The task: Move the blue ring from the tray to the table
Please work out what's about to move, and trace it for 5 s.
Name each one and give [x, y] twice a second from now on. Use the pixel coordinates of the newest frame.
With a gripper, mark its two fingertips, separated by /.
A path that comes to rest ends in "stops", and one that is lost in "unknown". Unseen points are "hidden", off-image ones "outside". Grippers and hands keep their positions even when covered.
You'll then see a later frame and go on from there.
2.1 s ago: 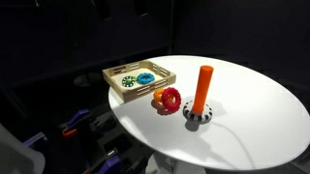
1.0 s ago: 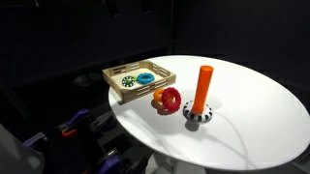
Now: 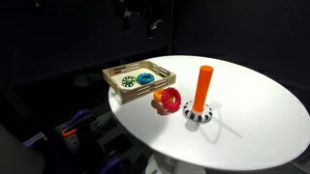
gripper: [149, 38]/[128, 33] [148, 47]/[129, 43] [148, 48]/[130, 44] [150, 55]/[133, 50] [151, 63]/[136, 58] [154, 73]/[140, 67] [158, 78]/[144, 73] [161, 81]/[147, 76] [160, 81]/[147, 77] [158, 82]/[151, 80] [158, 79]/[153, 78]

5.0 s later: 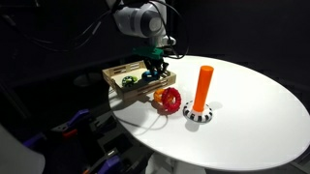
blue ring: [150, 75] [154, 70] [163, 70] [173, 76] [176, 84] [174, 88] [172, 91] stops
red ring: [171, 100] [171, 100] [171, 100] [171, 100] [171, 101] [169, 104] [168, 105] stops
gripper: [158, 79]/[153, 78] [163, 73]/[158, 71] [173, 73]/[168, 71] [184, 80]/[179, 78] [186, 88]/[181, 86] [184, 93]/[178, 91] [182, 95]/[176, 92] [185, 96]/[171, 90] [184, 89]/[169, 83] [177, 73]/[162, 67] [166, 63]/[151, 58]

